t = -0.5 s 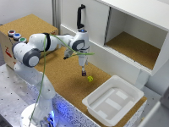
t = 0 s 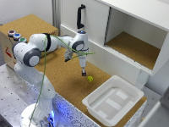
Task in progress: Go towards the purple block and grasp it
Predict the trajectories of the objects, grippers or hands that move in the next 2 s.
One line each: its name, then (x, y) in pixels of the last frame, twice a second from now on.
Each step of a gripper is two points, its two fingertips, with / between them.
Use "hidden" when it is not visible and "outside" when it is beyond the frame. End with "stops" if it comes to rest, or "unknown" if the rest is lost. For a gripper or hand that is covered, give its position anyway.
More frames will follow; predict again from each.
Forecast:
gripper: (84, 68)/(85, 62) (86, 68)/(84, 62) (85, 69)/(83, 63) (85, 71)/(84, 66) (85, 73)/(85, 67)

